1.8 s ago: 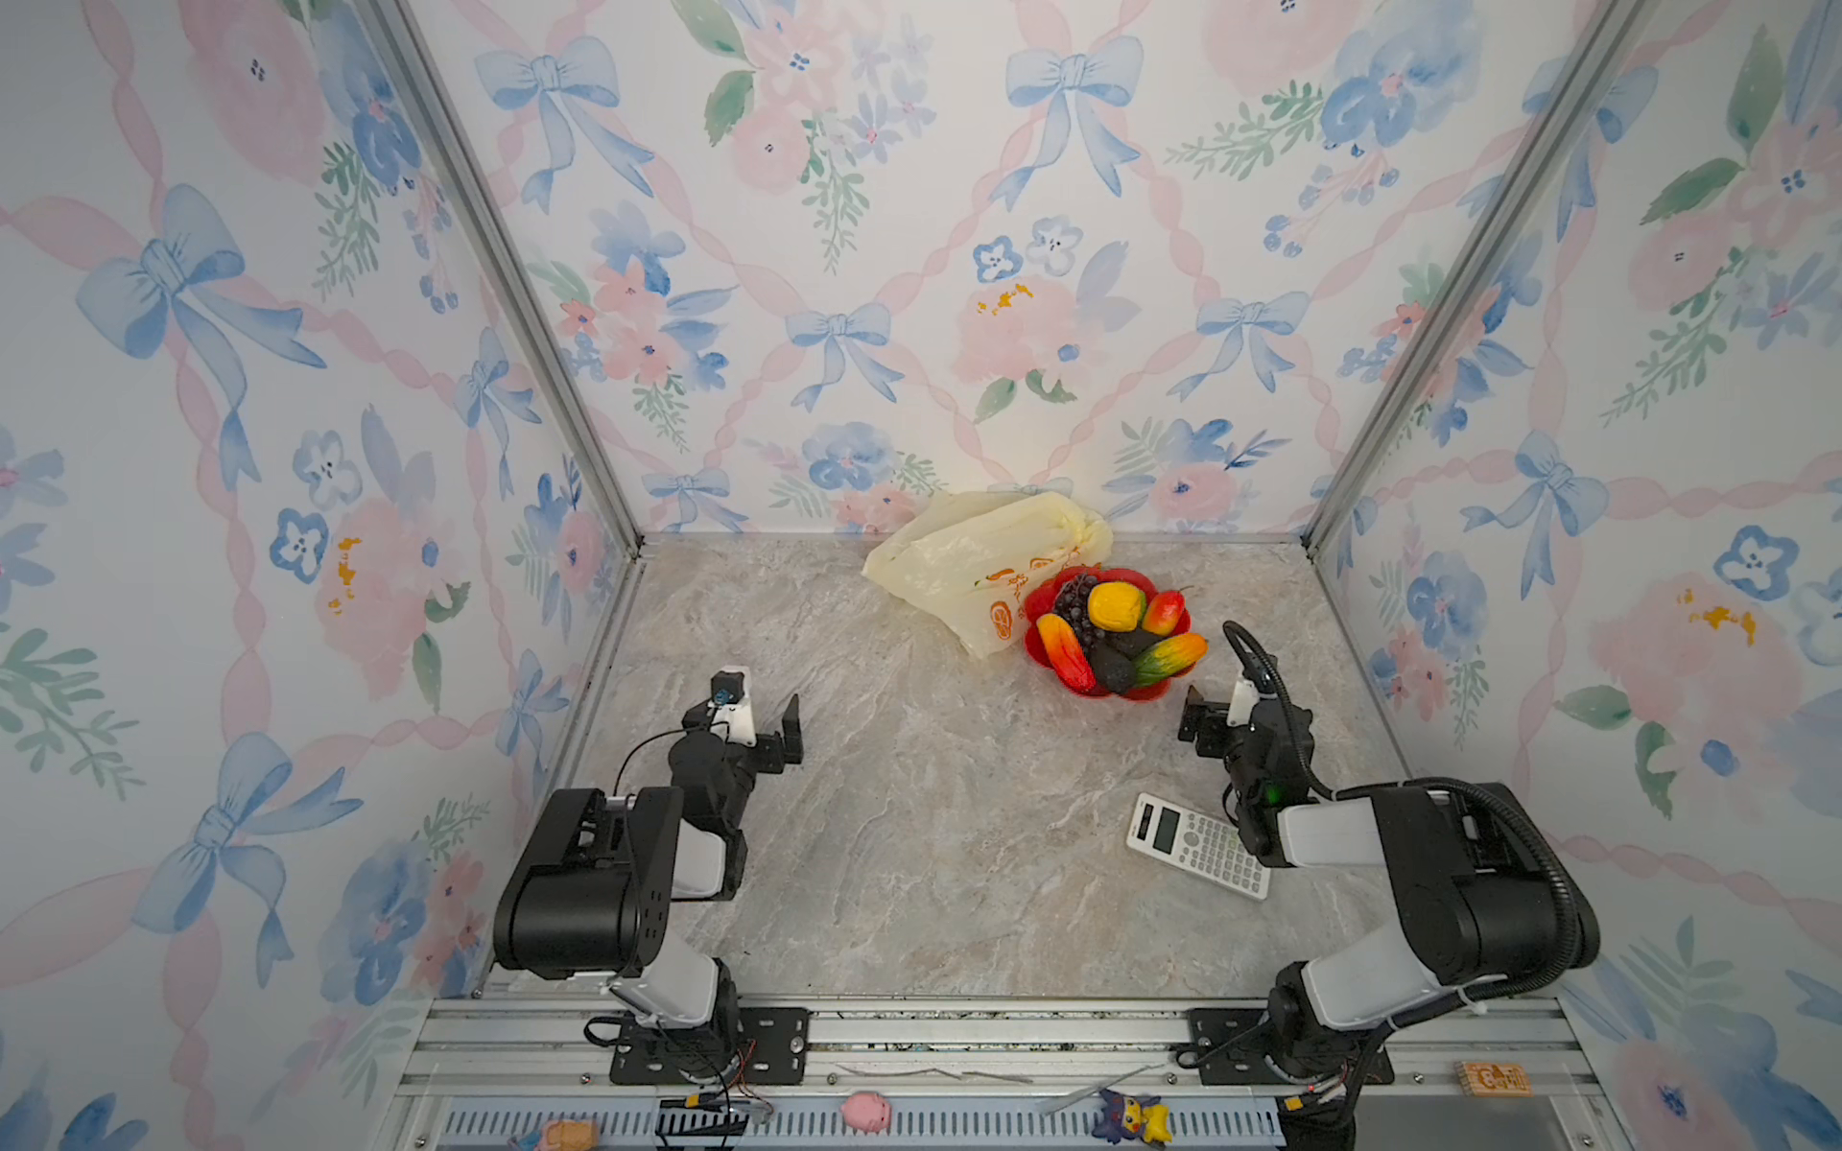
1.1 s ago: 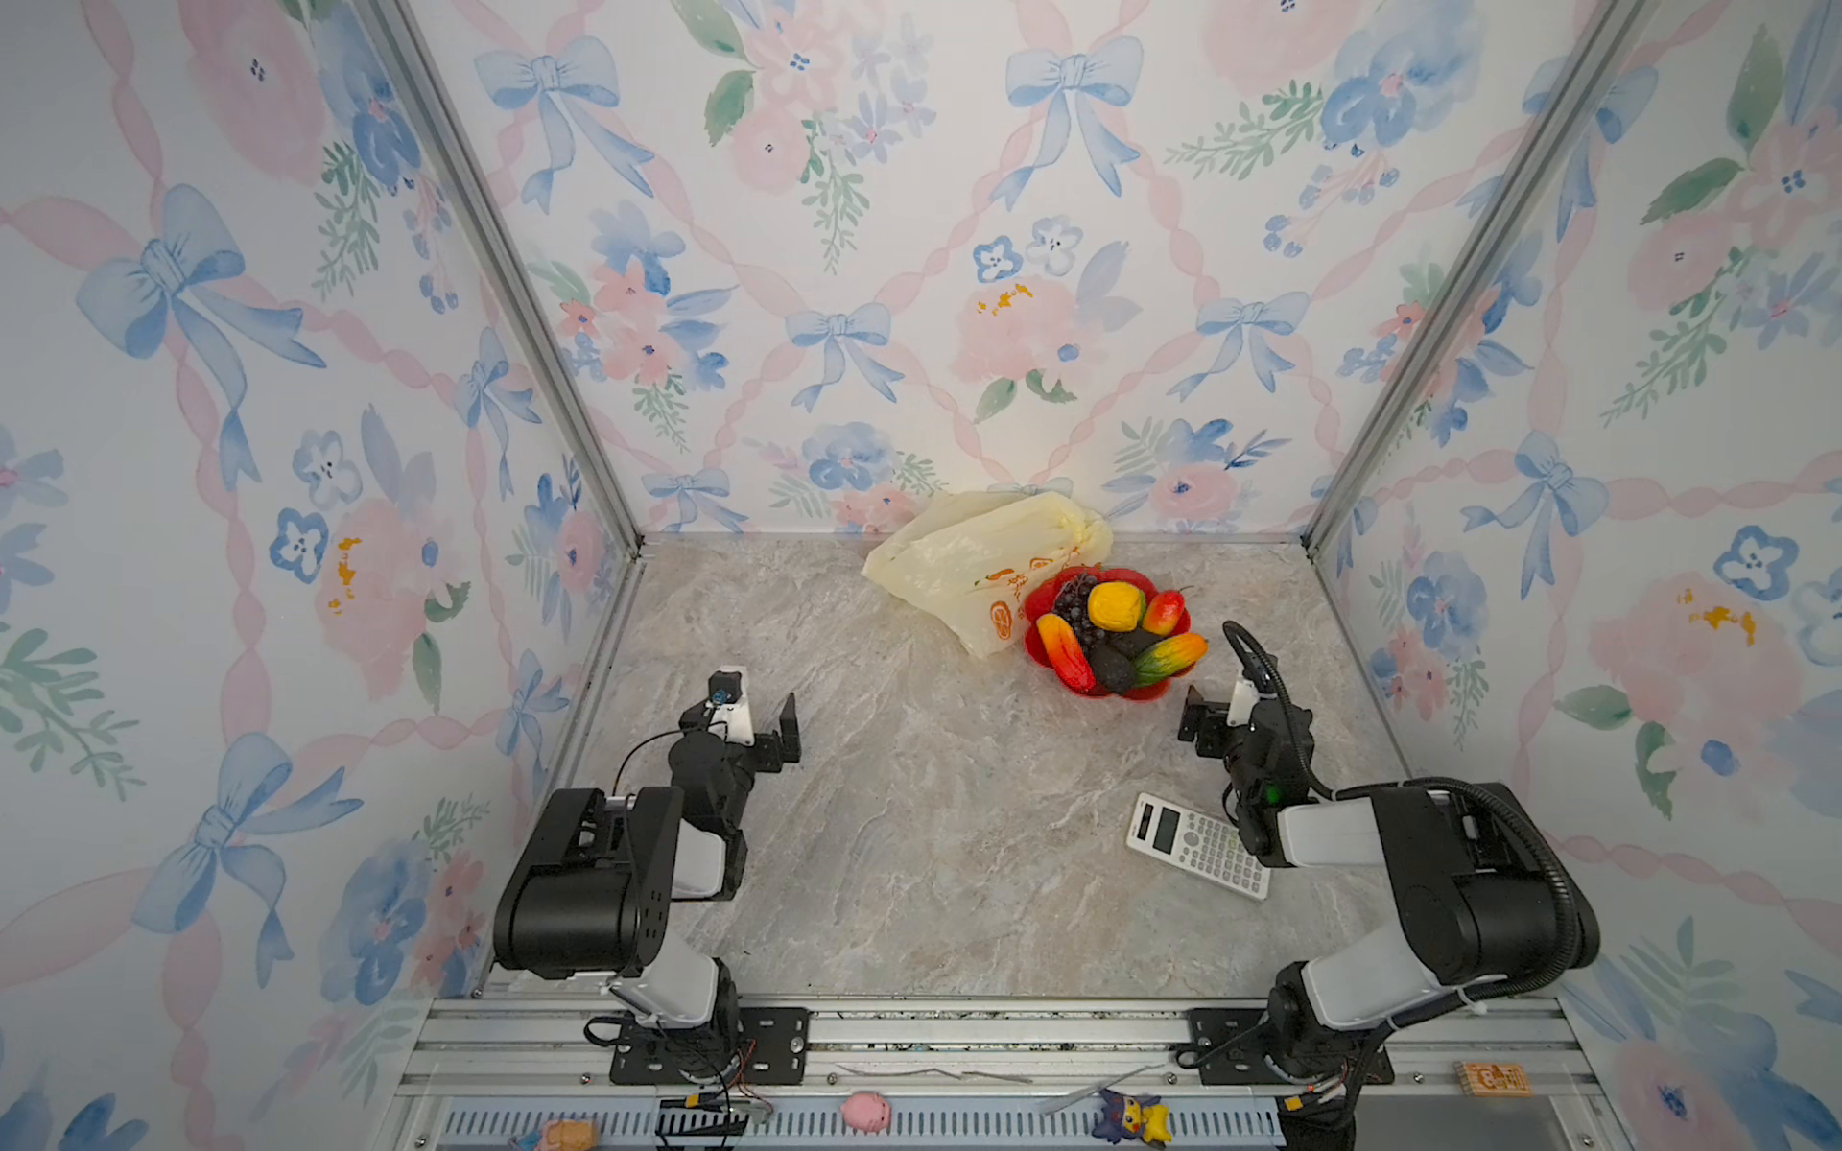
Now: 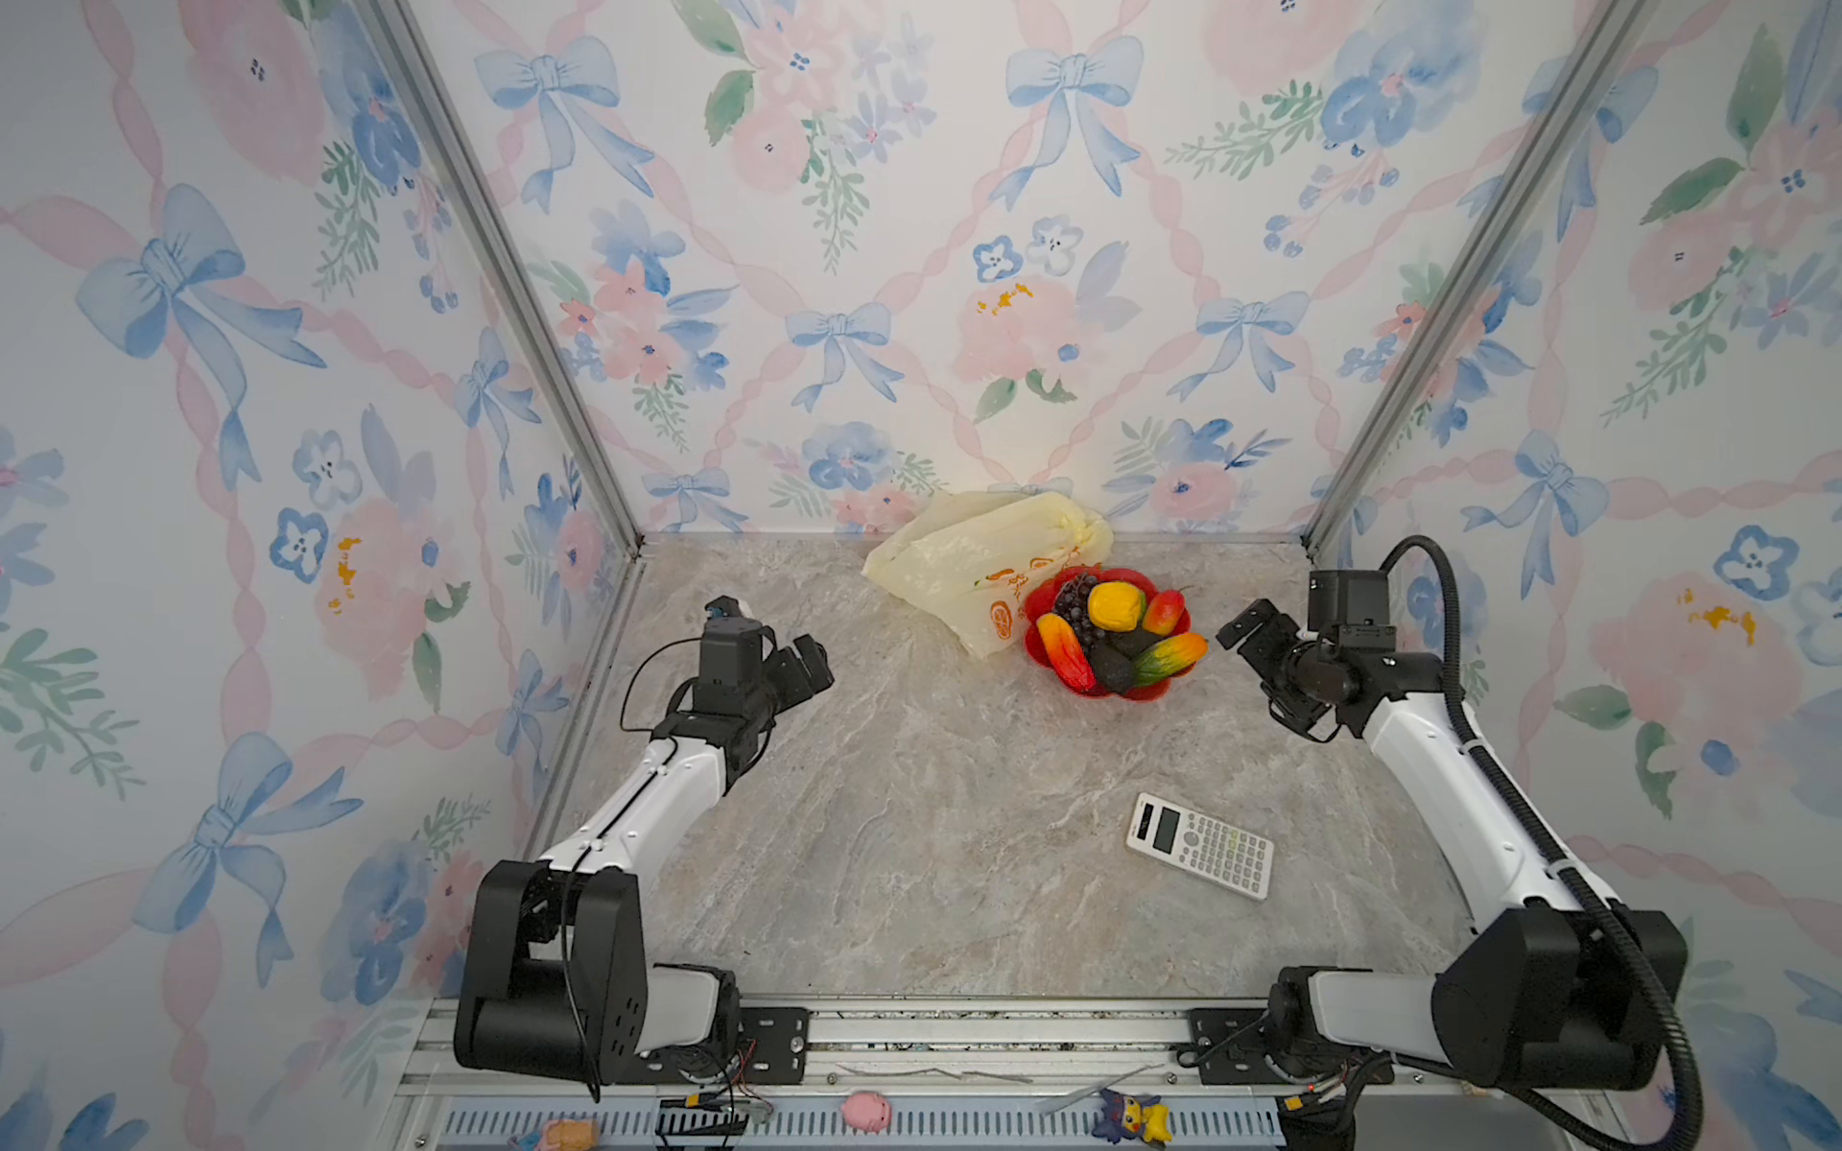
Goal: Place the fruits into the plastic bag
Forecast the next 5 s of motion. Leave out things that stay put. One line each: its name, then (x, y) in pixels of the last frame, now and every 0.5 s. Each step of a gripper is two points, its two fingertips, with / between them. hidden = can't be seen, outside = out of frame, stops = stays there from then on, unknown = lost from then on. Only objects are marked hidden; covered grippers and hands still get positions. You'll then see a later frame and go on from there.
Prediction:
red flower-shaped bowl of fruit: (1108, 636) (1108, 636) (1108, 636) (1108, 636) (1108, 636) (1108, 636) (1105, 633) (1094, 639) (1030, 688) (973, 738) (979, 781)
robot's left gripper: (763, 680)/(822, 651) (809, 719)/(855, 678) (810, 742)/(856, 699) stops
robot's right gripper: (1224, 629)/(1275, 686) (1182, 680)/(1210, 731) (1163, 688)/(1181, 722) (1149, 695)/(1160, 716) (1146, 698)/(1152, 709) (1141, 697)/(1145, 706) (1140, 691)/(1141, 694) (1132, 696)/(1133, 699) (1098, 731)/(1100, 733) (1046, 777)/(1048, 778) (1054, 806)/(1057, 807)

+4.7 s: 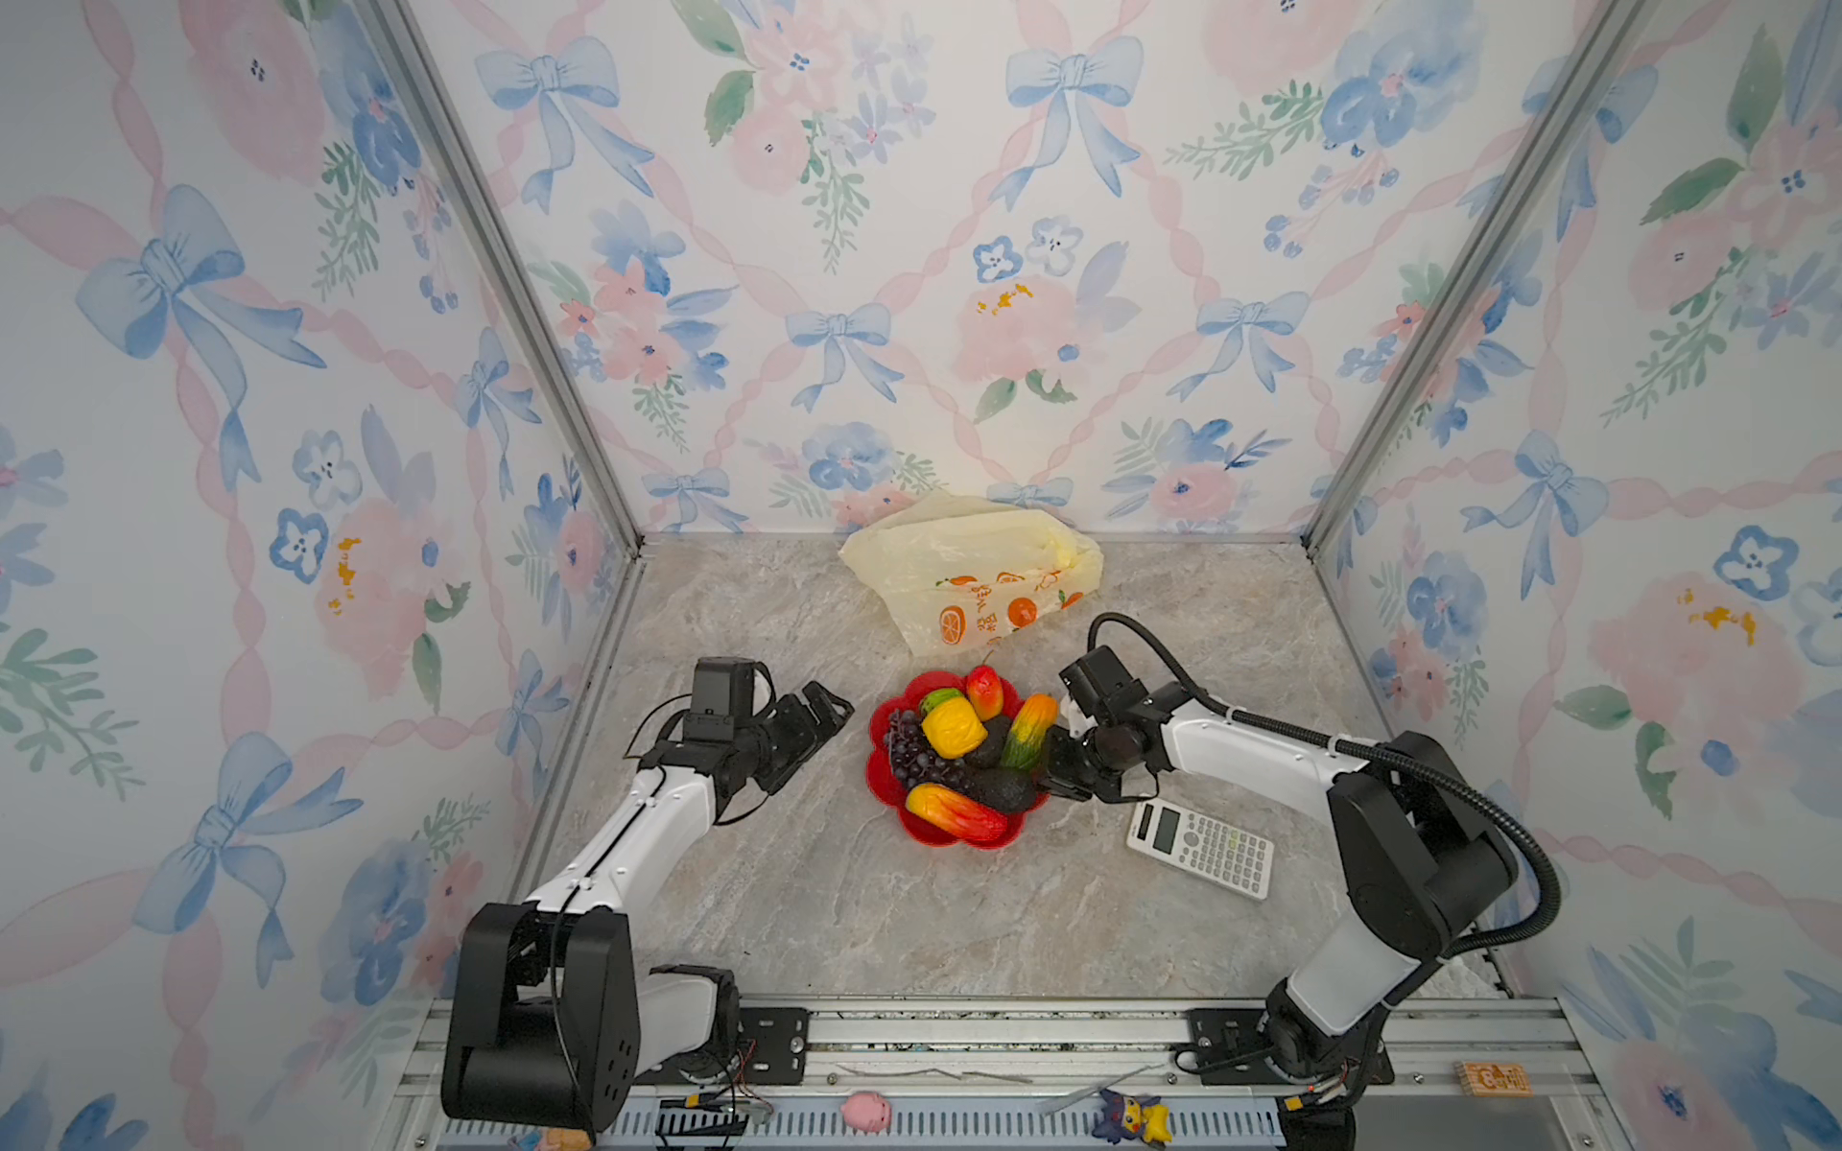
red flower-shaped bowl of fruit: (961, 757) (990, 797) (1022, 806) (1046, 813) stops
pale yellow plastic bag: (970, 567) (970, 567) (970, 567) (970, 567) (970, 567) (976, 566) (986, 564) (909, 576) (799, 588) (827, 624) (847, 640)
robot's left gripper: (807, 754)/(851, 709) (808, 755)/(852, 710) (812, 758)/(857, 713) (814, 750)/(859, 706) (822, 719)/(867, 678) (856, 634)/(894, 598) (912, 572)/(914, 570) (797, 513)/(798, 512) (888, 597)/(890, 597) (940, 670)/(955, 668) (927, 664)/(978, 659)
robot's right gripper: (1040, 791)/(1043, 792) (1076, 818)/(1079, 819) (1109, 828)/(1118, 830) (1146, 844)/(1182, 853) (1153, 710)/(1200, 733) (1105, 642)/(1145, 675) (1127, 638)/(1167, 674) (1082, 643)/(1123, 675) (1043, 635)/(1083, 667) (1069, 647)/(1110, 681) (1065, 629)/(1111, 665)

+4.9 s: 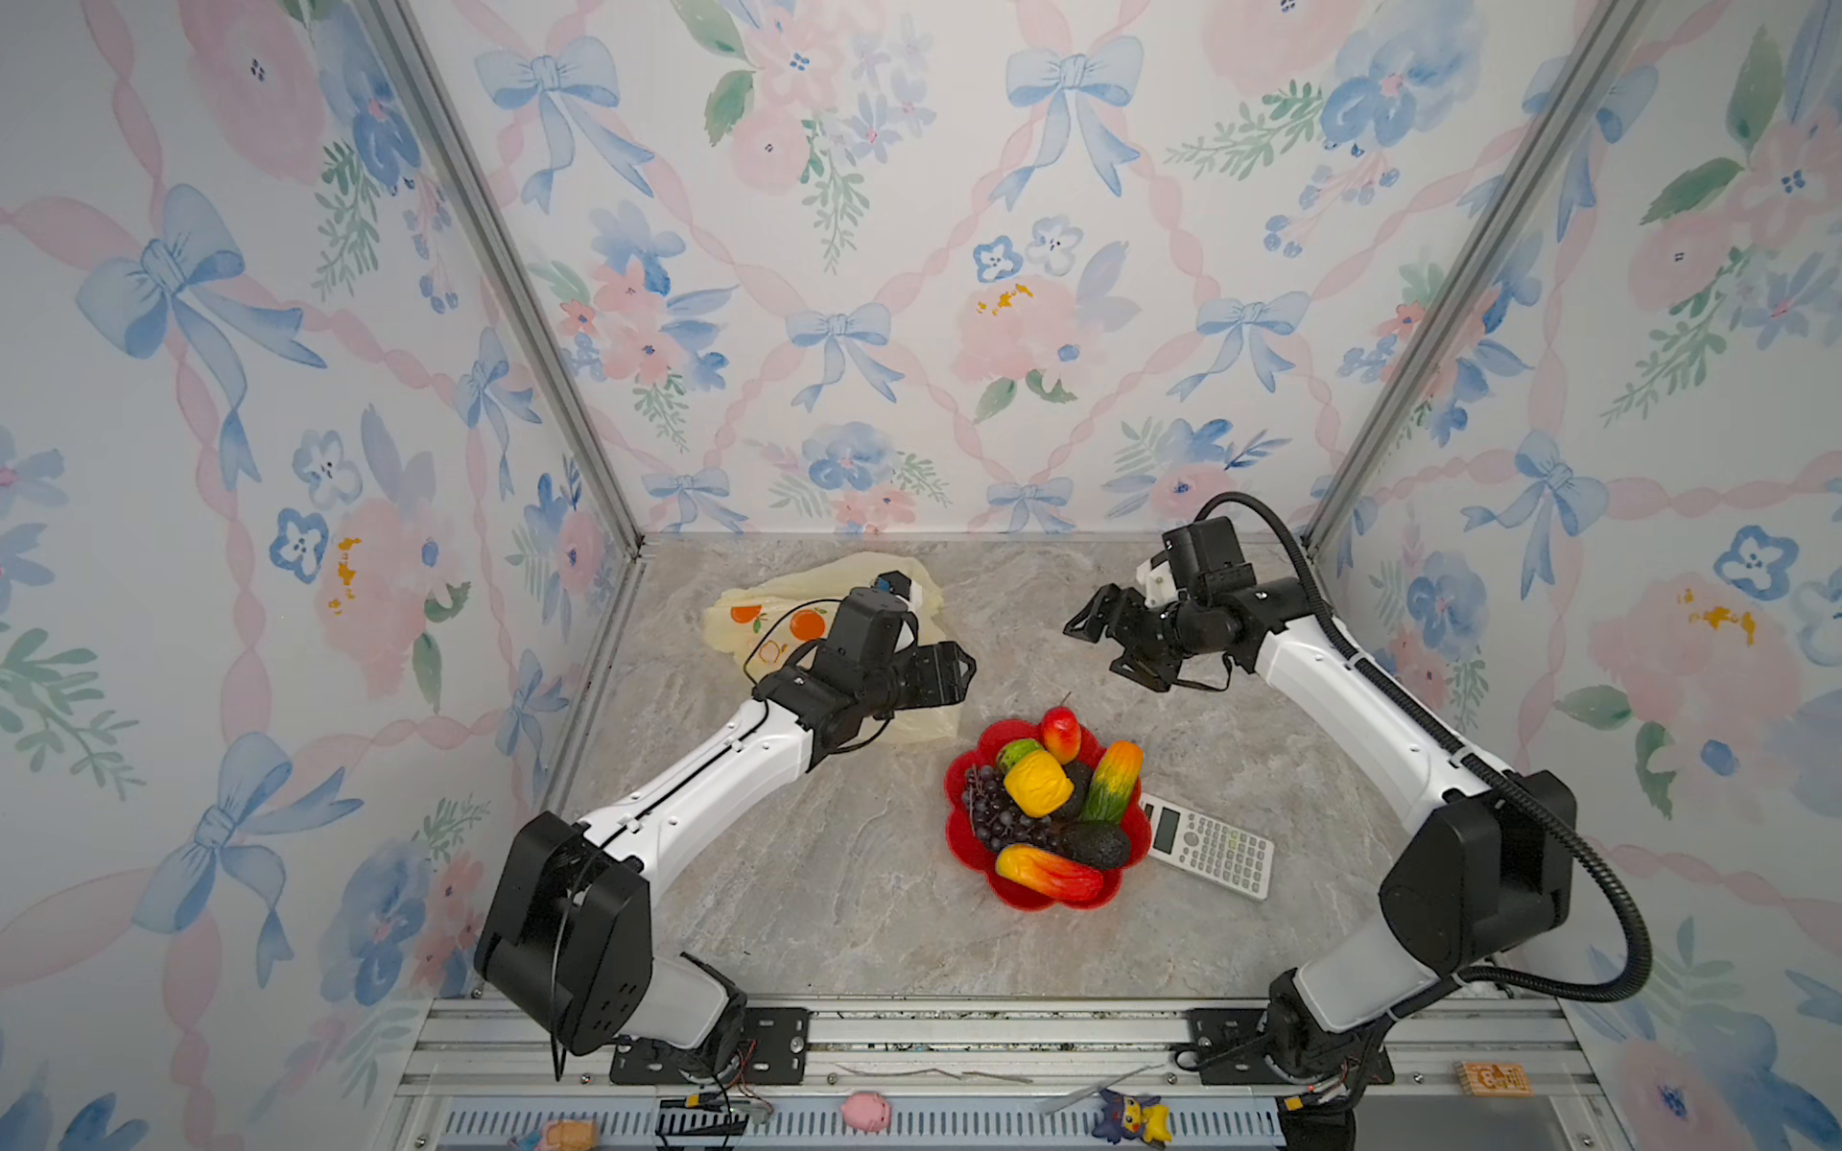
pale yellow plastic bag: (846, 639) (852, 645) (858, 647) (857, 647) (855, 646) (876, 642) (970, 601) (923, 632) (843, 697) stops
robot's left gripper: (929, 672)/(975, 667) (886, 637)/(958, 635) (733, 625)/(804, 595) (740, 654)/(798, 616) (756, 667)/(810, 628) (736, 672)/(791, 631) (707, 664)/(755, 618) (730, 661)/(774, 615) (734, 663)/(779, 619) (767, 622)/(823, 594) (826, 600)/(888, 584)
robot's right gripper: (1066, 629)/(1110, 665) (1063, 618)/(1110, 655) (1005, 600)/(1059, 635) (941, 596)/(987, 632) (869, 611)/(914, 642) (907, 645)/(908, 646) (984, 555)/(985, 556) (924, 516)/(926, 517) (833, 623)/(878, 638) (982, 620)/(1033, 642) (924, 626)/(971, 666)

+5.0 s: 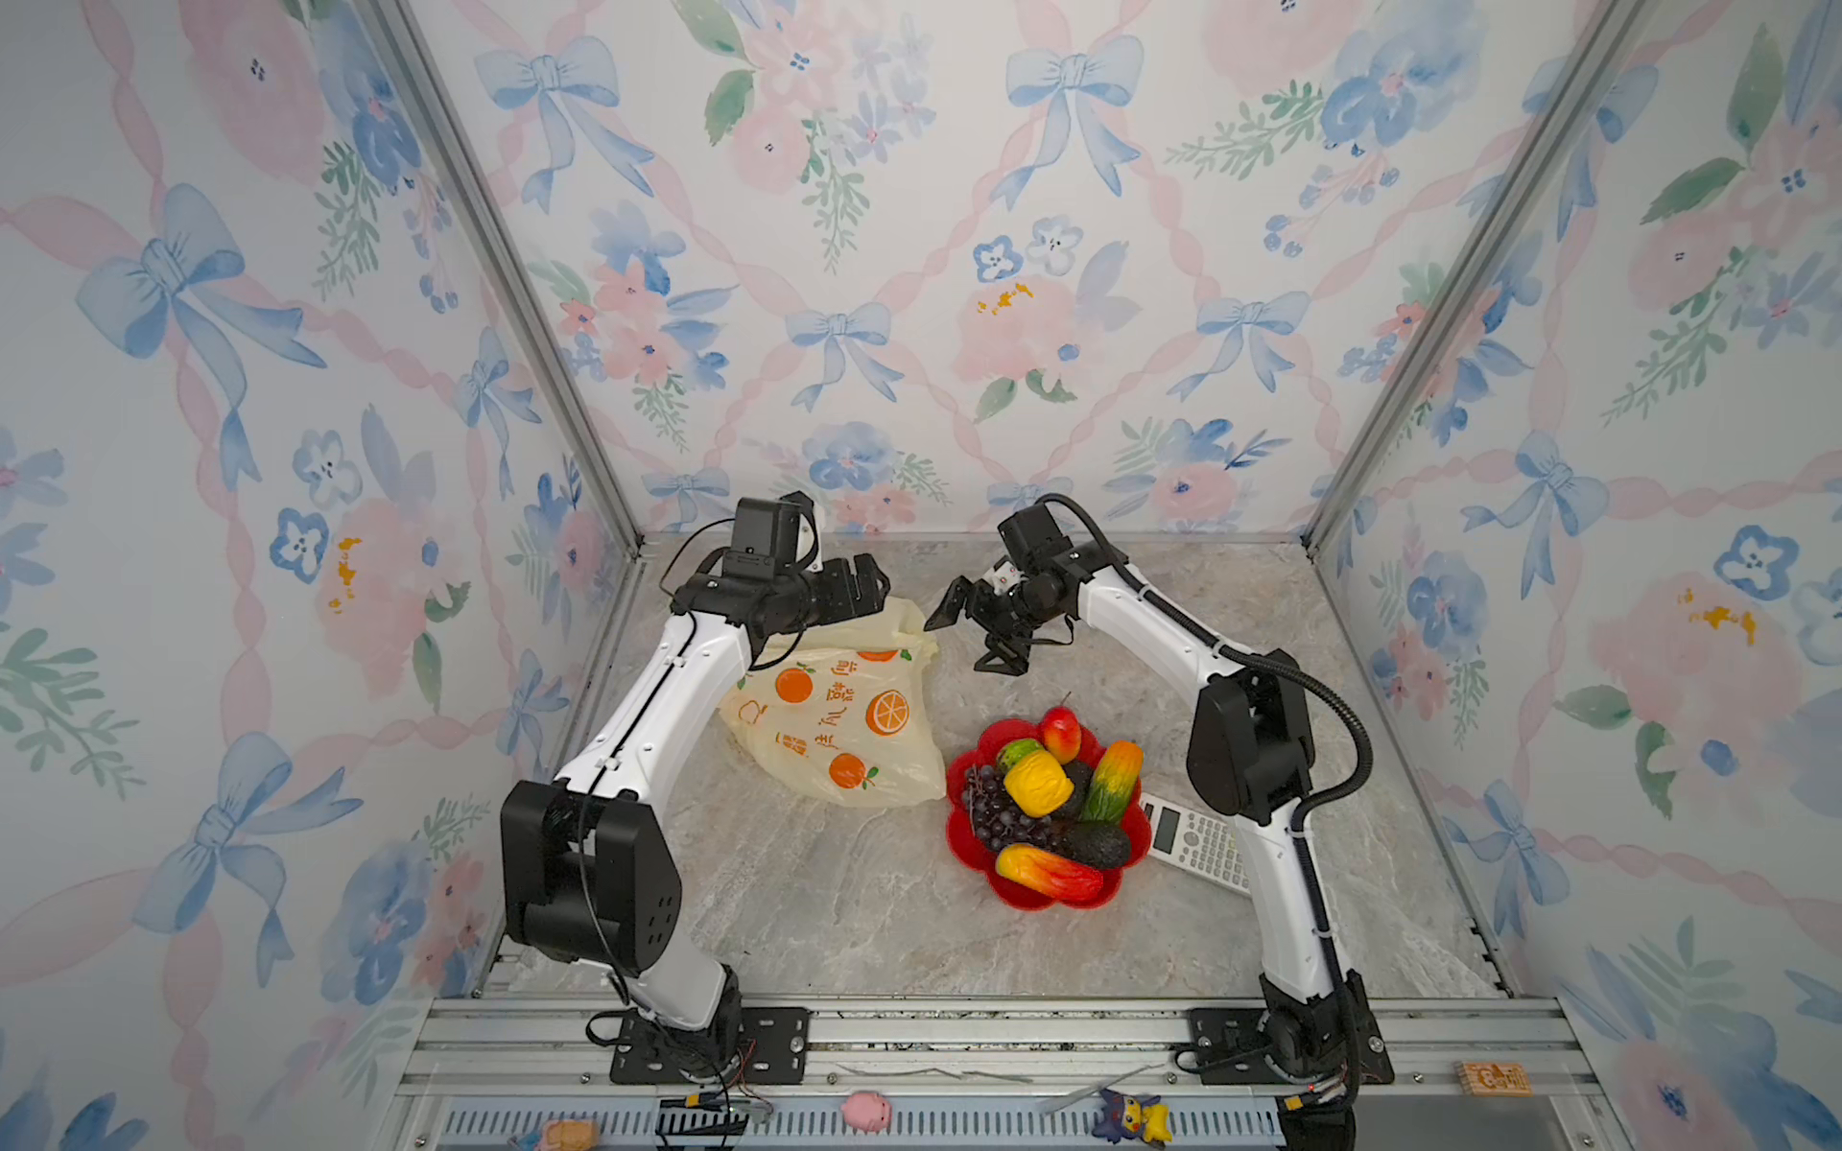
pale yellow plastic bag: (838, 705) (838, 703) (848, 682) (867, 649) (892, 636) (924, 643) (956, 649) (975, 677) (970, 698) (967, 688) (970, 682)
robot's left gripper: (824, 601)/(886, 584) (791, 620)/(855, 600) (776, 635)/(841, 614) (764, 638)/(830, 616) (764, 540)/(827, 509) (802, 590)/(856, 554) (843, 668)/(873, 614) (852, 660)/(880, 605) (862, 629)/(863, 628) (868, 627)/(869, 626) (880, 620)/(881, 619)
robot's right gripper: (927, 629)/(974, 666) (890, 628)/(925, 680) (902, 632)/(918, 656) (922, 577)/(923, 578) (938, 410)/(940, 410) (901, 573)/(902, 572) (884, 628)/(885, 628) (857, 655)/(859, 655) (844, 677)/(864, 677) (898, 660)/(966, 656) (916, 741)/(993, 731)

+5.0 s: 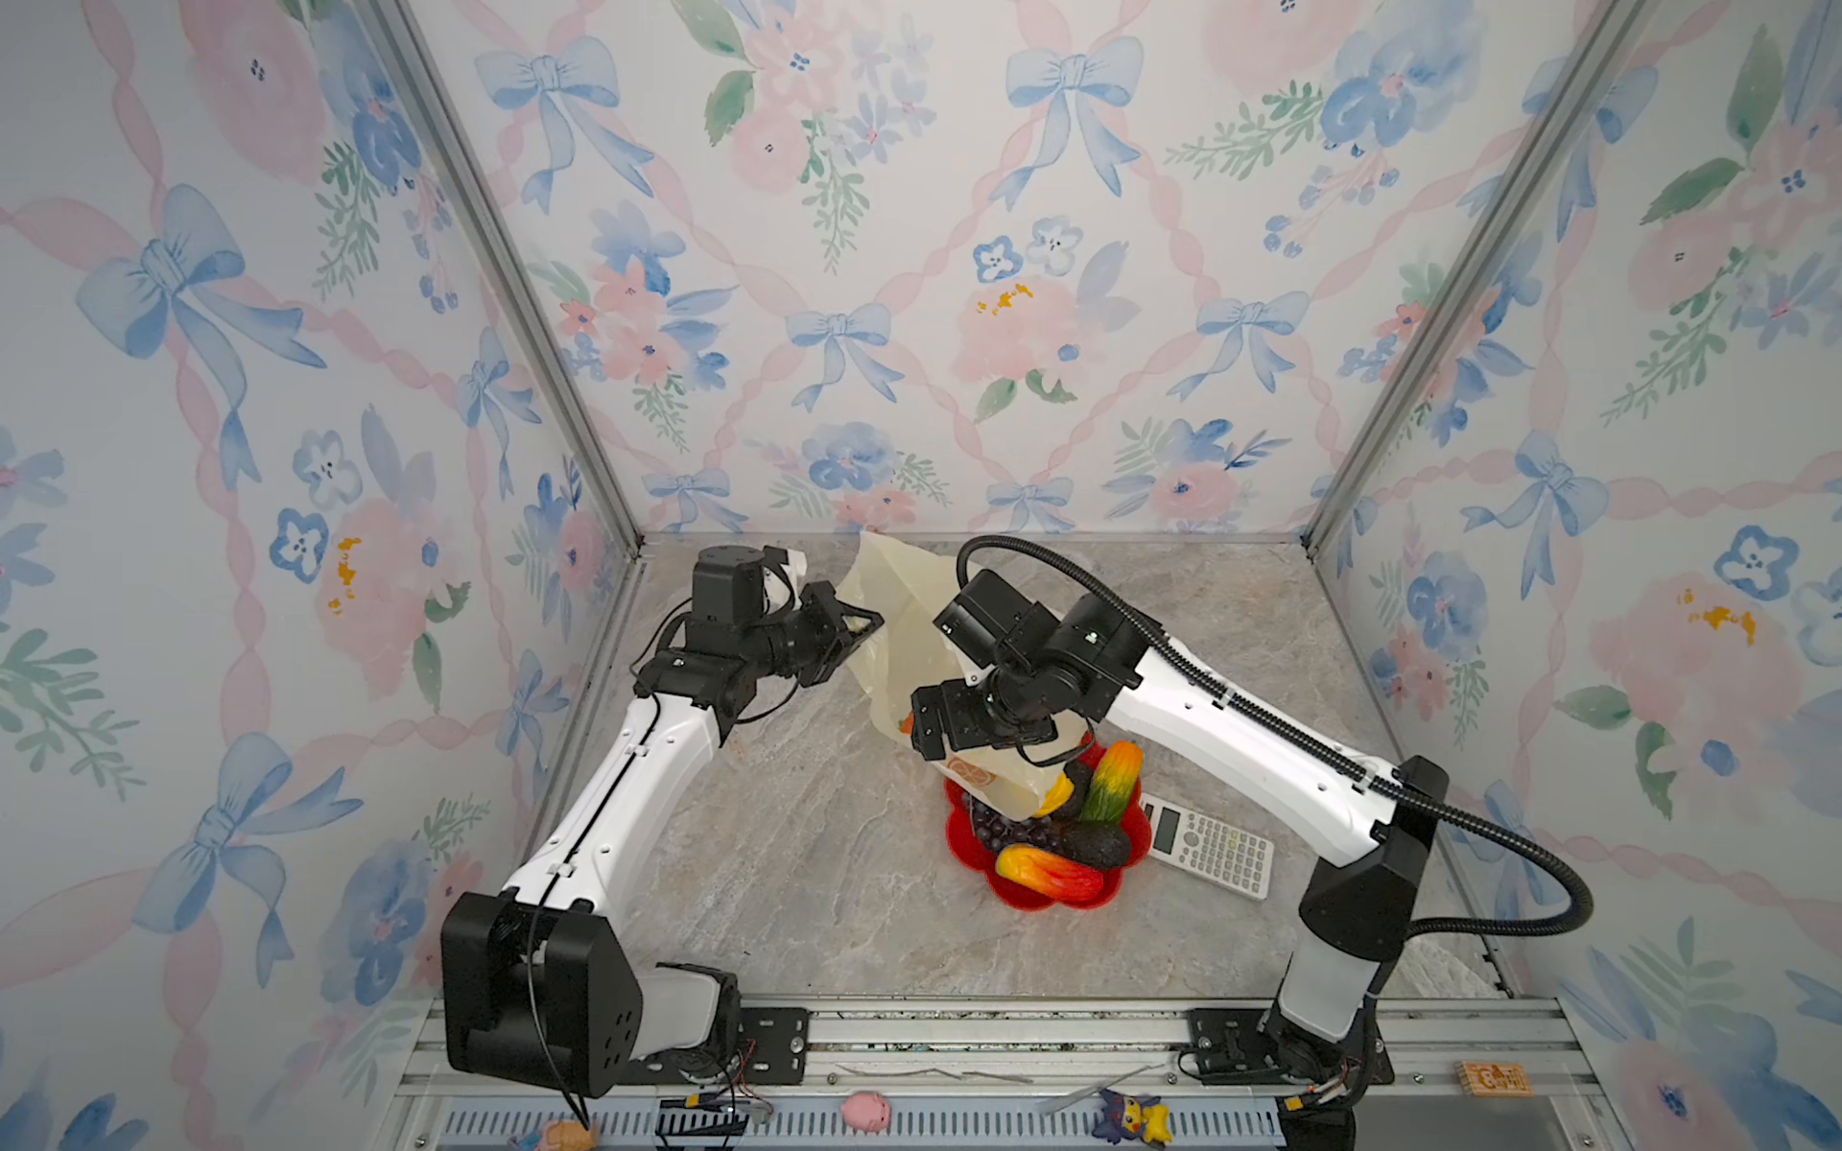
pale yellow plastic bag: (970, 682) (960, 660) (945, 651) (938, 638) (922, 635) (897, 641) (894, 662) (884, 679) stops
robot's left gripper: (881, 620)/(881, 619) (885, 620)/(886, 619) (889, 618)/(890, 617) (897, 621)/(897, 620) (895, 609)/(896, 608) (858, 638)/(859, 638) (800, 587)/(802, 586) (817, 598)/(819, 598) (835, 603)/(836, 603) stops
robot's right gripper: (916, 740)/(993, 729) (930, 728)/(996, 713) (937, 708)/(999, 702) (930, 658)/(982, 669) (951, 642)/(953, 642) (934, 594)/(935, 595) (988, 639)/(991, 643) (1010, 609)/(1076, 635) (922, 704)/(1004, 693) (912, 718)/(994, 703) (907, 721)/(989, 706)

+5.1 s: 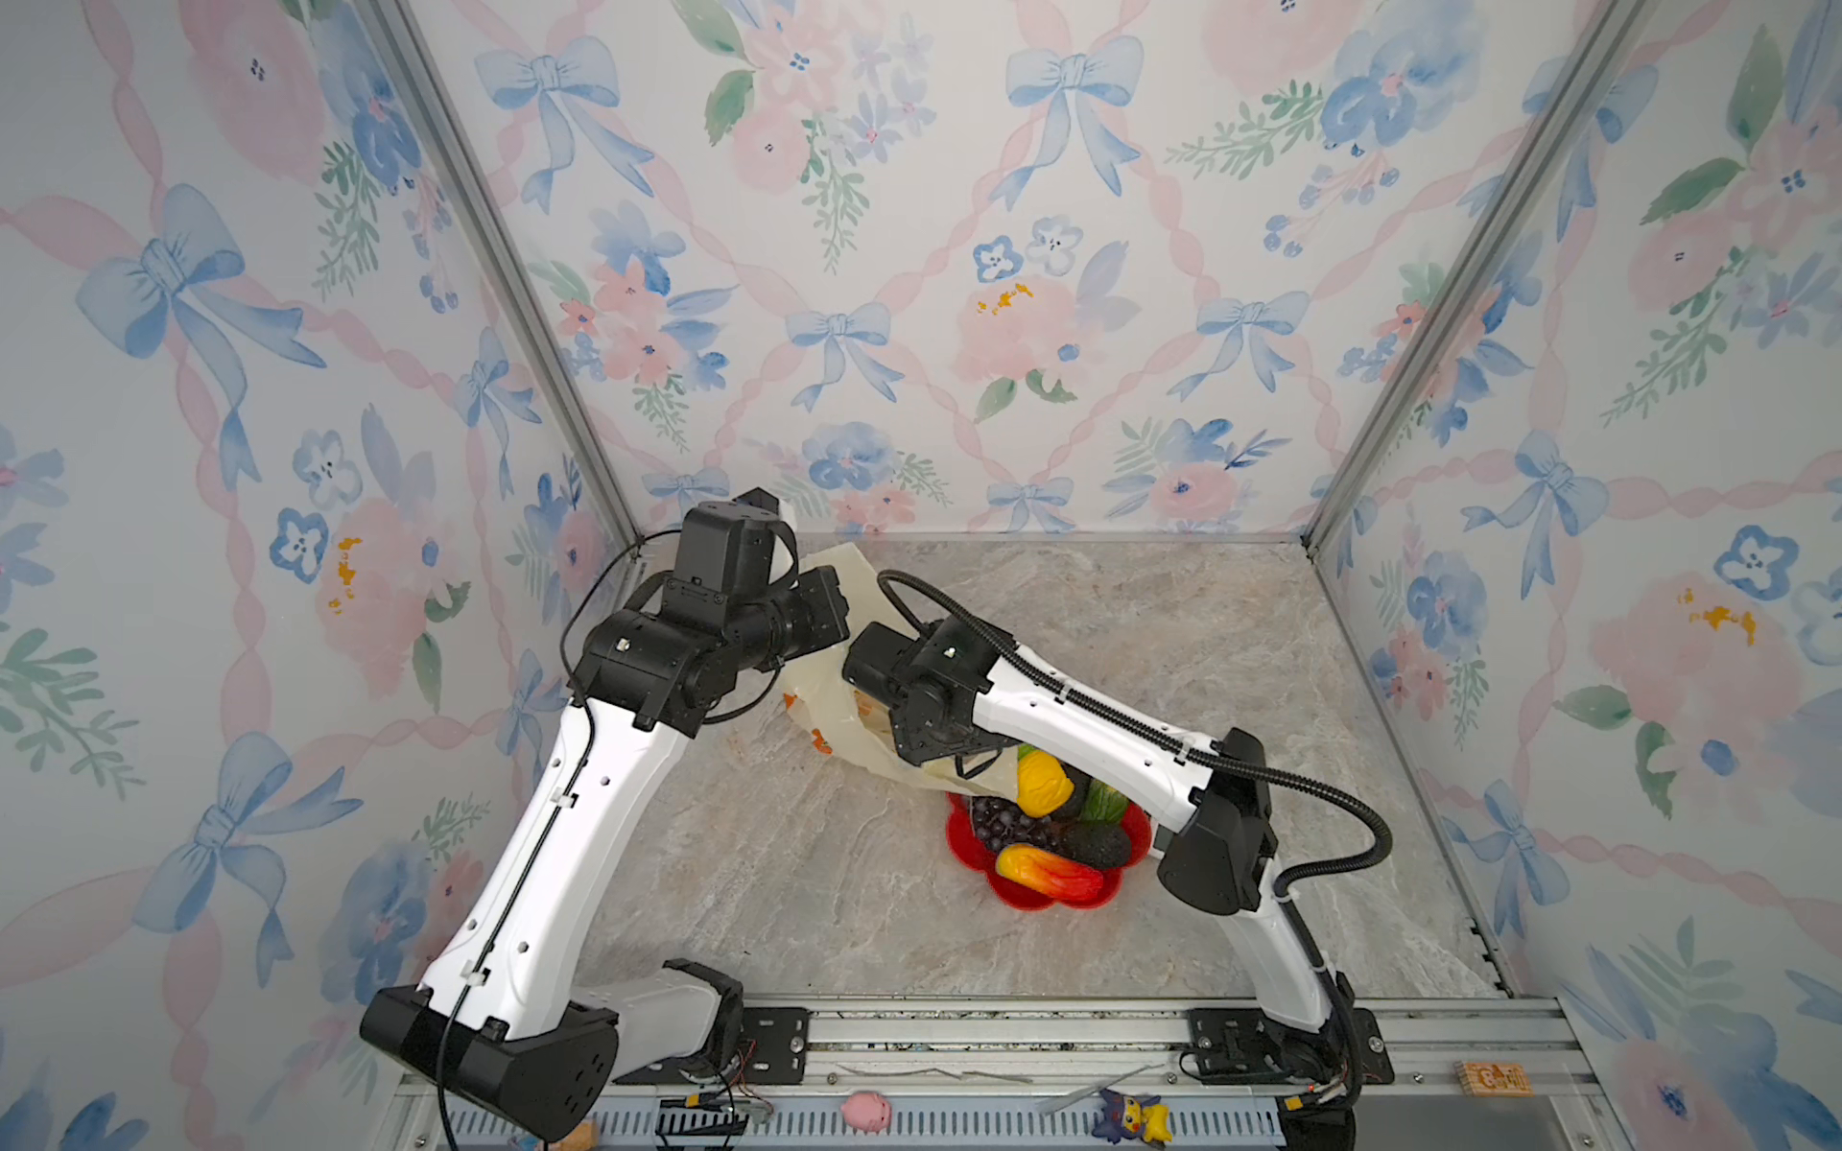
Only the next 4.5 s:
pale yellow plastic bag: (887, 679) (903, 667) (910, 657) (870, 661) (867, 659) (886, 633) (927, 567) (968, 501) (972, 516) (949, 589)
robot's left gripper: (846, 606)/(848, 606) (827, 593)/(828, 593) (840, 592)/(841, 592) (843, 592)/(845, 591) (841, 593)/(843, 593) (838, 592)/(839, 591) (835, 591)/(837, 591) (847, 509)/(849, 508) (931, 350)/(933, 350) (849, 700)/(850, 700)
robot's right gripper: (924, 741)/(998, 724) (1106, 631)/(1165, 644) (1008, 653)/(1089, 658) (965, 698)/(1043, 685) (916, 679)/(990, 662) (965, 696)/(1036, 667) (1042, 689)/(1047, 687) (1025, 544)/(1027, 545) (1133, 331)/(1136, 331) (1019, 678)/(1021, 678)

